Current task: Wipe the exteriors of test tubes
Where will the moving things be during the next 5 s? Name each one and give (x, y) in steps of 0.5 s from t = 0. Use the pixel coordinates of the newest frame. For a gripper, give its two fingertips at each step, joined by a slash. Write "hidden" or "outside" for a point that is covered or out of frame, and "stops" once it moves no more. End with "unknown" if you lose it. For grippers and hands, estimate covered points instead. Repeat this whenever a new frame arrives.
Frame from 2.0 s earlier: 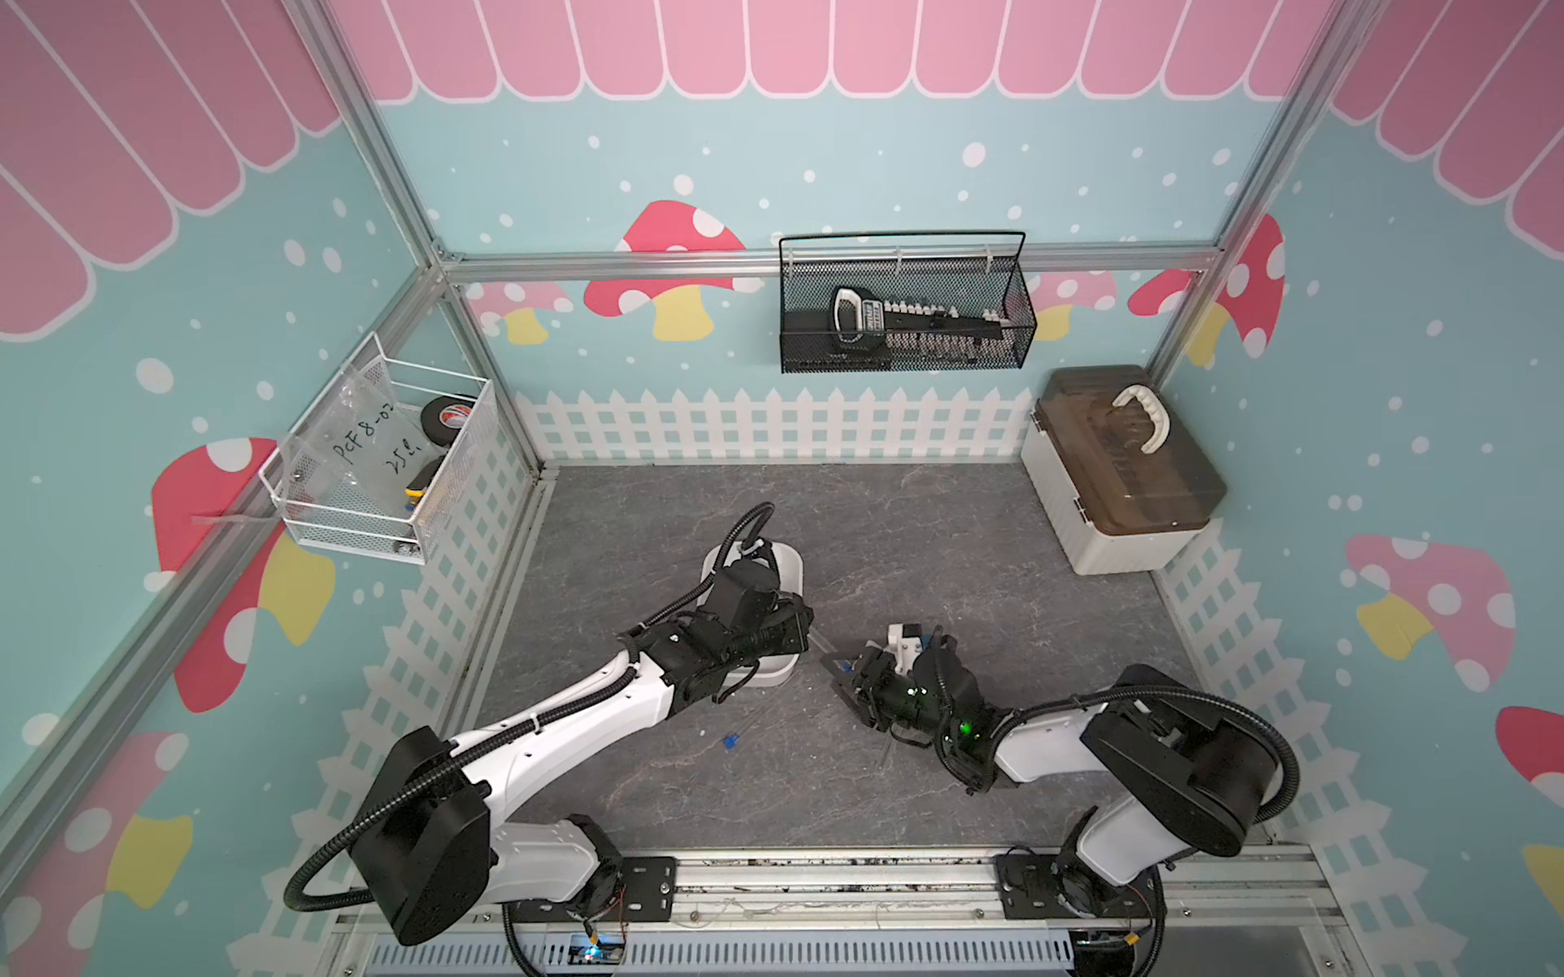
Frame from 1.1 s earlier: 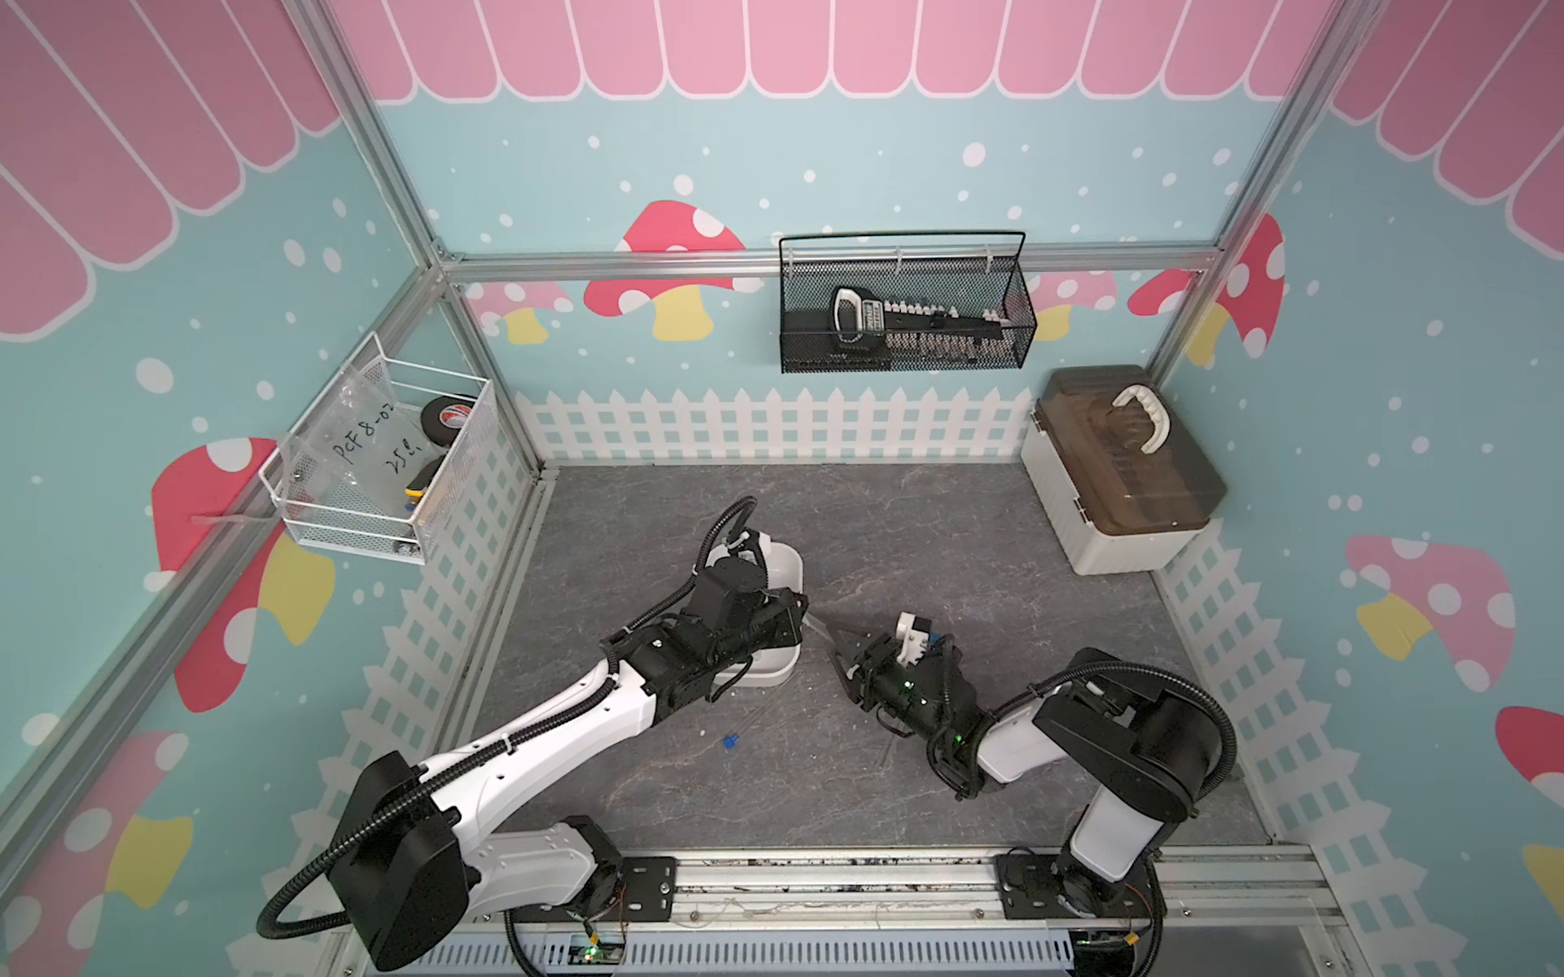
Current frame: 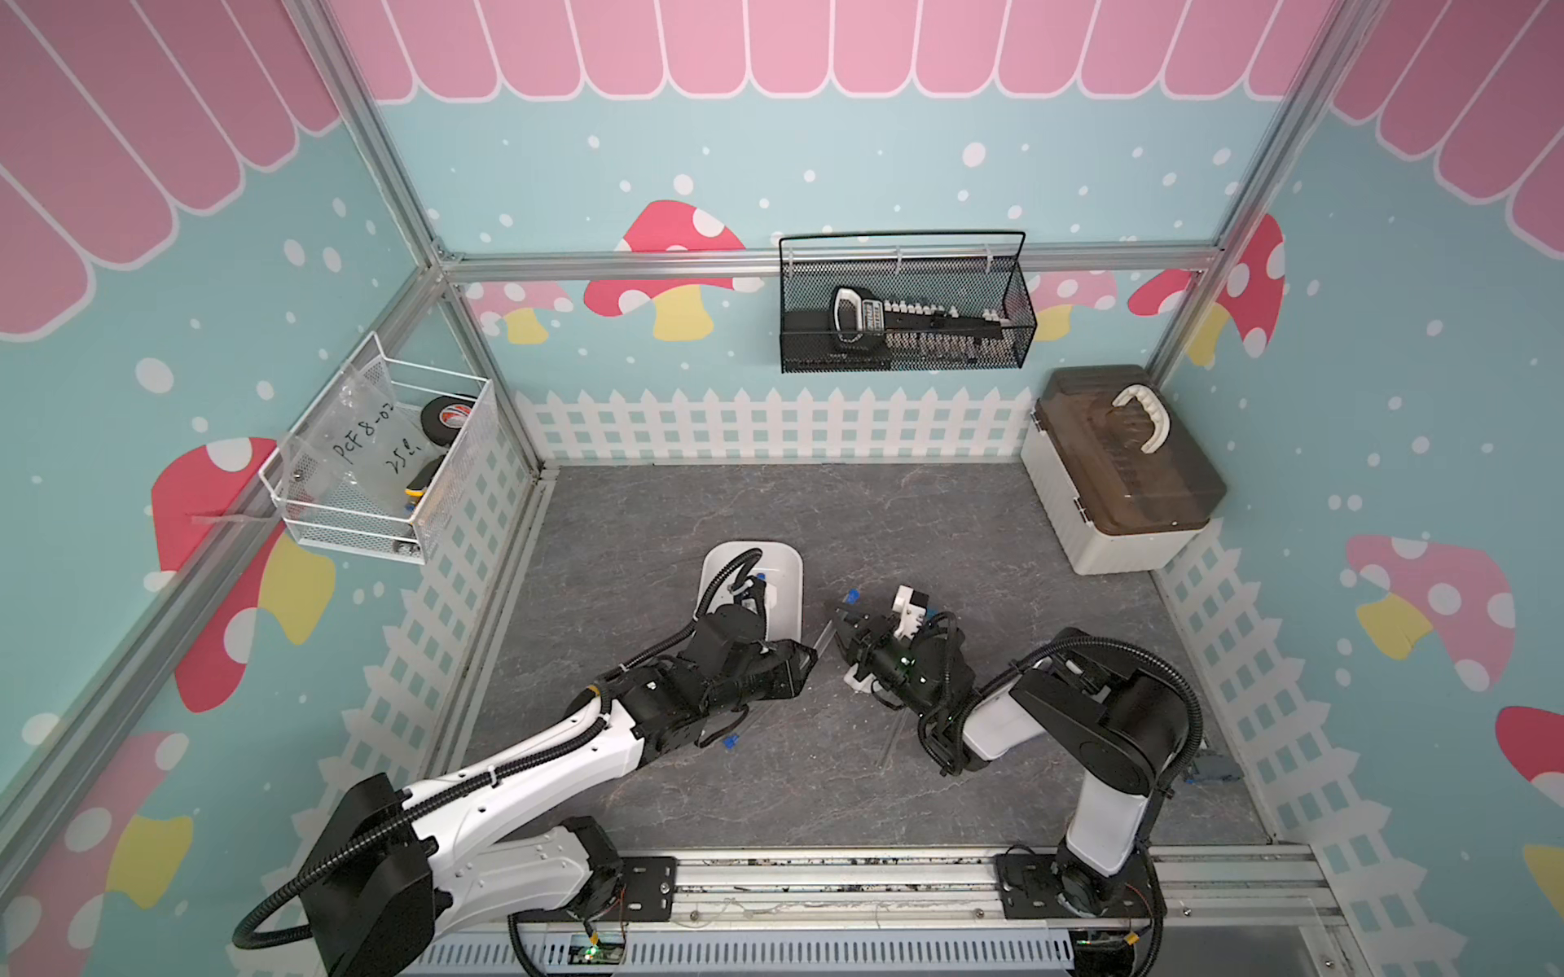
blue-capped test tube: (826, 633) (824, 628) (828, 620) (810, 611) (804, 612) (800, 614) (797, 615) (797, 616) (801, 617) (823, 625) (858, 631)
white wipe: (865, 672) (865, 672) (865, 672) (865, 672) (867, 670) (866, 670) (867, 671) (866, 670) (855, 613) (852, 556) (851, 583)
robot's left gripper: (801, 657)/(816, 656) (819, 670)/(838, 669) (831, 674)/(836, 674) (815, 663)/(819, 663) (806, 664)/(811, 664) (803, 665)/(809, 664) (802, 669)/(807, 668) (801, 669)/(806, 668) (802, 670)/(807, 670) (832, 686)/(837, 686) (864, 687)/(869, 688)
robot's right gripper: (830, 602)/(828, 608) (815, 597)/(814, 603) (814, 590)/(813, 595) (814, 585)/(814, 615) (868, 591)/(904, 610) (869, 649)/(897, 654) (861, 652)/(889, 657) (864, 654)/(866, 654) (862, 607)/(863, 607) (851, 510)/(852, 510) (853, 544)/(854, 544)

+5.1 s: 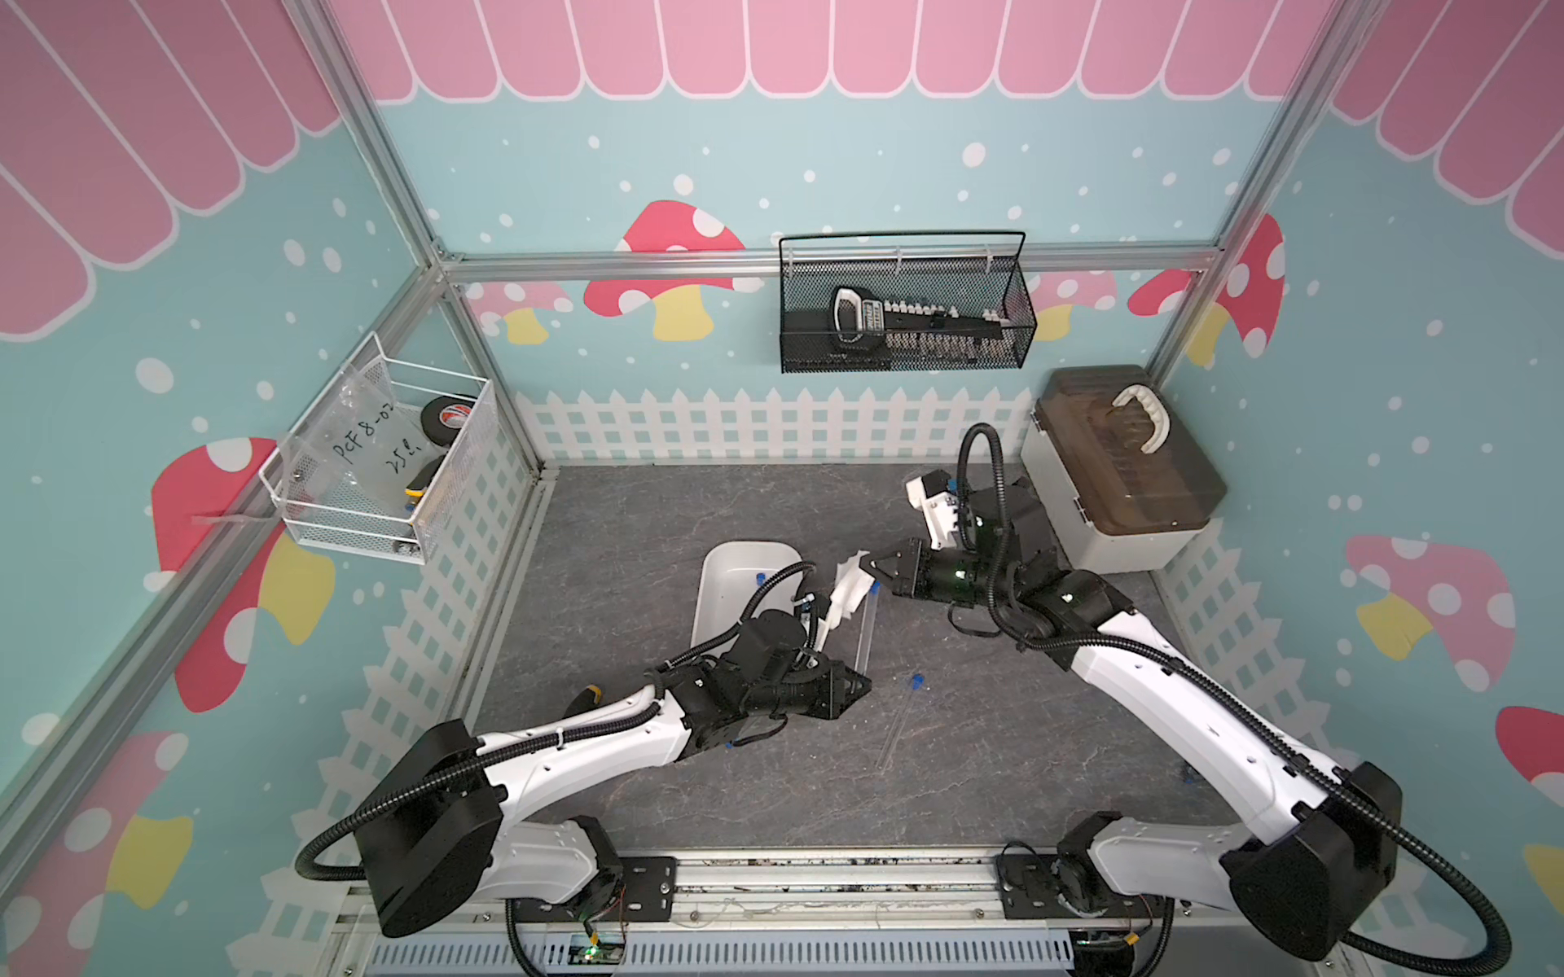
white wipe: (850, 589) (872, 633) (870, 642) (858, 637) (857, 631) (854, 616) (857, 595) (854, 618) (861, 579) (862, 607) (859, 594)
robot's right gripper: (861, 562)/(863, 562) (892, 618)/(894, 618) (898, 641)/(904, 642) (886, 609)/(911, 618) (845, 633)/(861, 639) (850, 613)/(856, 616) (851, 590)/(858, 593) (844, 634)/(851, 637) (851, 570)/(858, 574) (850, 630)/(858, 632) (855, 581)/(863, 585)

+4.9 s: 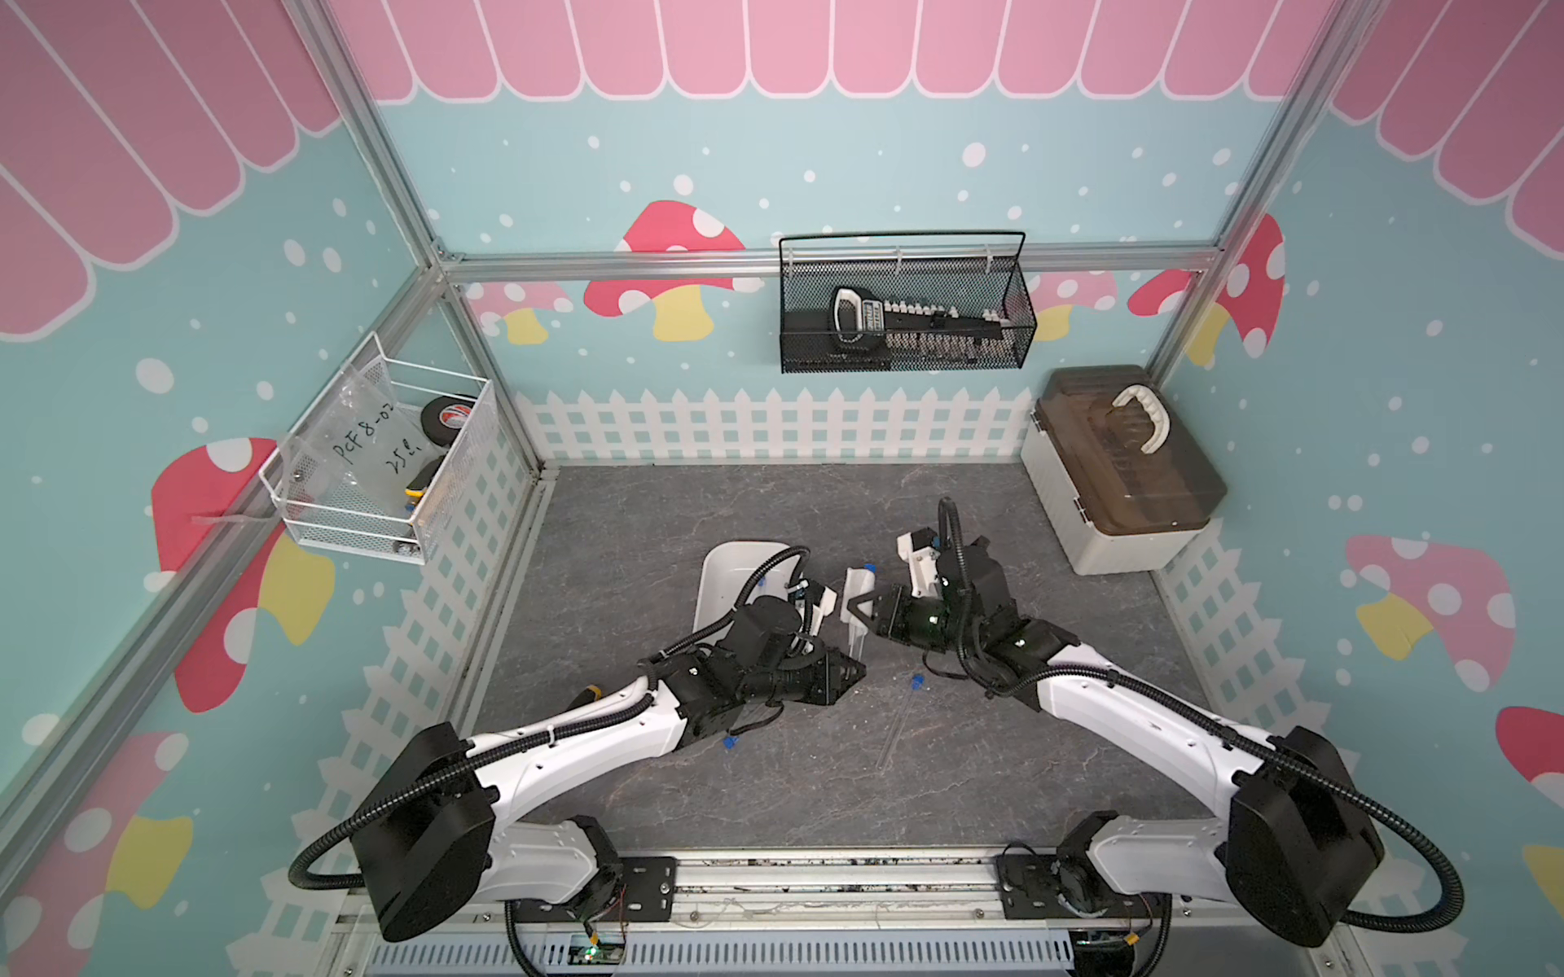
white wipe: (858, 603) (865, 557) (864, 558) (863, 559) (858, 562) (861, 566) (861, 561) (854, 600) (851, 601) (853, 584) (855, 566)
robot's right gripper: (850, 603)/(858, 606) (857, 556)/(865, 560) (848, 585)/(856, 588) (849, 607)/(857, 610) (850, 572)/(858, 576) (841, 634)/(850, 637) (856, 559)/(864, 563) (839, 632)/(848, 635) (836, 623)/(845, 626) (845, 578)/(851, 581) (850, 564)/(856, 567)

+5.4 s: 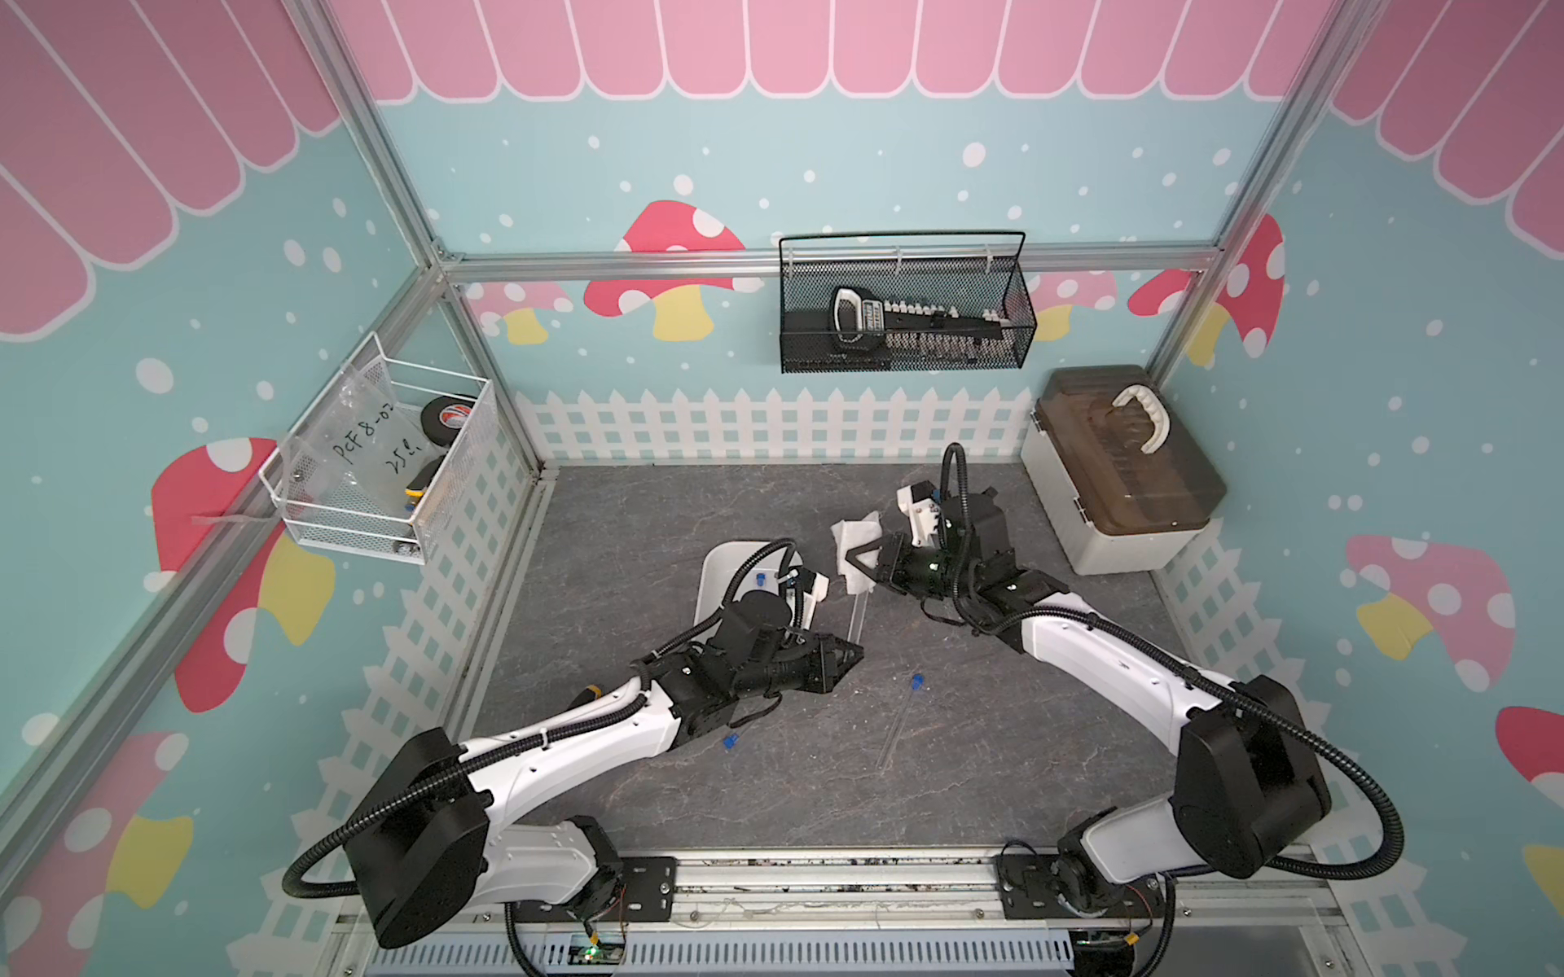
blue-capped test tube: (860, 601) (860, 606) (855, 616) (822, 599) (764, 587) (763, 600) (767, 613) (764, 613) (764, 613) (765, 613) hidden
white wipe: (858, 552) (868, 523) (882, 496) (913, 549) (935, 595) (940, 601) (943, 603) (945, 603) (947, 606) (950, 610) (958, 630)
robot's left gripper: (856, 654)/(861, 655) (855, 658)/(860, 658) (850, 667)/(855, 668) (821, 645)/(826, 645) (766, 628)/(771, 627) (767, 650)/(772, 649) (771, 645)/(779, 644) (769, 646)/(780, 644) (770, 639)/(782, 637) (758, 590)/(773, 589) (818, 656)/(834, 660)
robot's right gripper: (850, 553)/(856, 556) (859, 524)/(866, 527) (873, 494)/(879, 497) (902, 555)/(909, 559) (922, 598)/(929, 601) (927, 601)/(934, 604) (931, 604)/(938, 607) (931, 603)/(939, 607) (933, 606)/(940, 609) (935, 611)/(942, 614) (943, 630)/(951, 633)

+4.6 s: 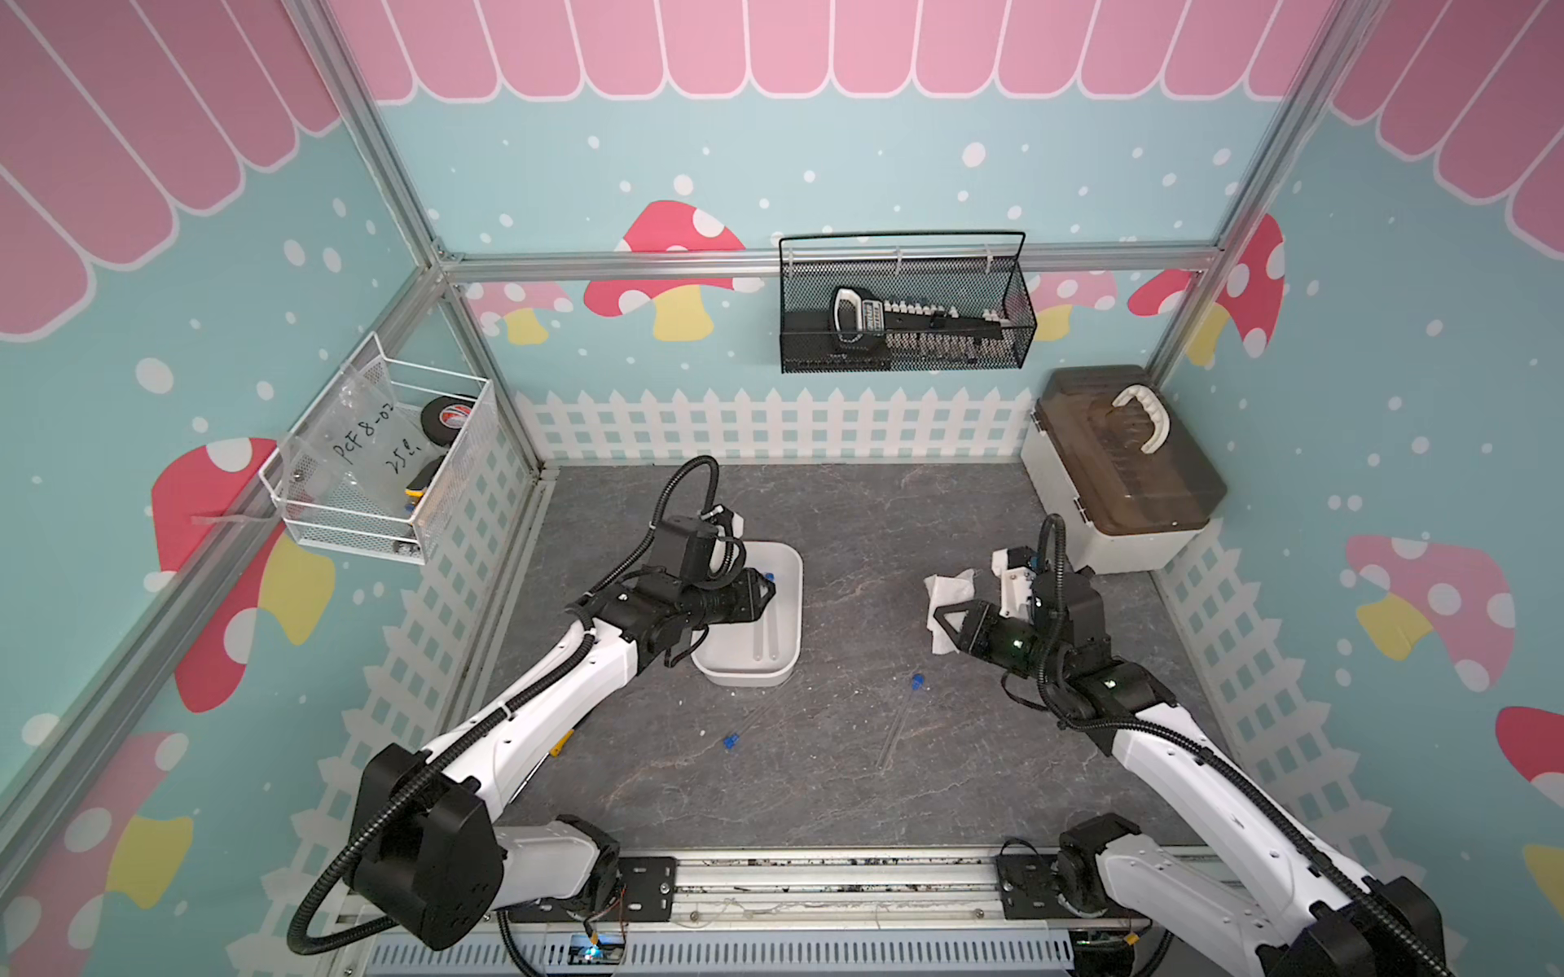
white wipe: (951, 611) (960, 635) (975, 652) (978, 660) (979, 664) (980, 667) (980, 667) (980, 667) (980, 669) (973, 664) (946, 601)
blue-capped test tube: (902, 718) (902, 718) (902, 718) (902, 718) (902, 718) (901, 719) (899, 721) (897, 723) (899, 719) (877, 686) (875, 640)
robot's left gripper: (758, 591)/(774, 590) (831, 669)/(848, 674) (867, 733)/(884, 741) (879, 744)/(897, 752) (875, 748)/(892, 757) (870, 743)/(886, 751) (861, 735)/(877, 741) (855, 733)/(873, 740) (863, 737)/(868, 739) (861, 720)/(867, 721) (867, 683)/(872, 683)
robot's right gripper: (936, 611)/(944, 615) (946, 634)/(954, 638) (960, 652)/(968, 656) (962, 661)/(970, 665) (964, 666)/(972, 669) (965, 667)/(973, 671) (964, 667)/(973, 671) (964, 667)/(973, 671) (964, 669)/(973, 674) (959, 664)/(968, 668) (935, 603)/(941, 607)

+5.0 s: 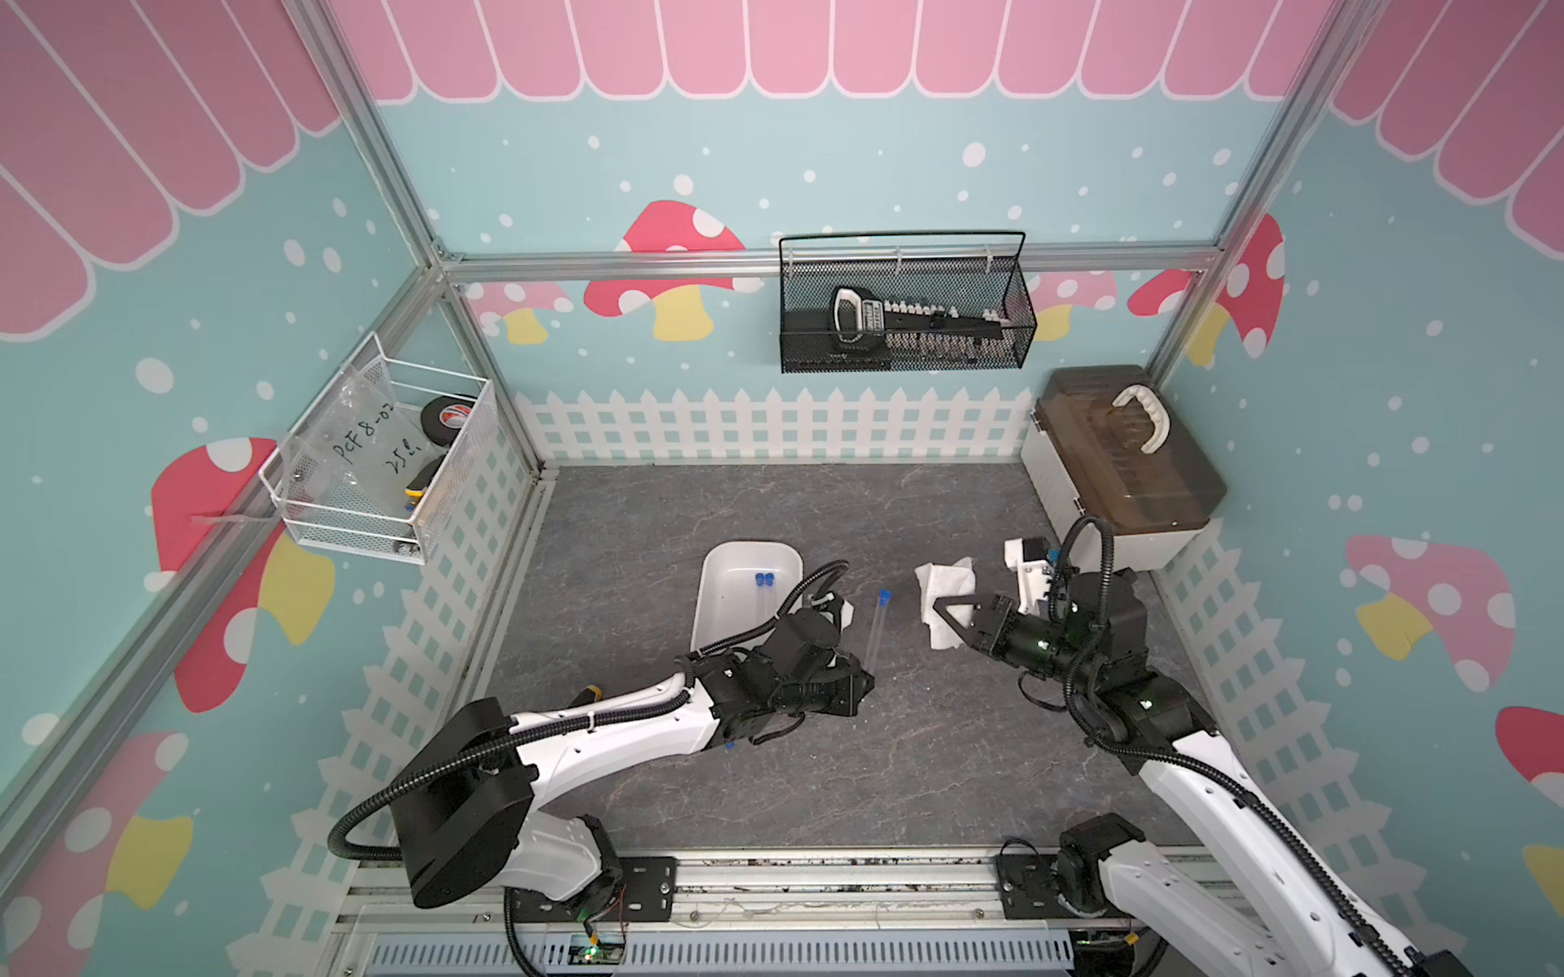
white wipe: (946, 601) (875, 603) (887, 603) (886, 617) (881, 620) (877, 620) (873, 620) (869, 618) (867, 604) (872, 593) (868, 625)
robot's right gripper: (935, 603)/(941, 607) (872, 606)/(879, 608) (886, 606)/(894, 608) (883, 621)/(893, 624) (888, 623)/(900, 626) (876, 617)/(892, 623) (868, 612)/(887, 618) (853, 619)/(866, 623) (860, 589)/(870, 593) (857, 594)/(866, 597) (855, 620)/(865, 623)

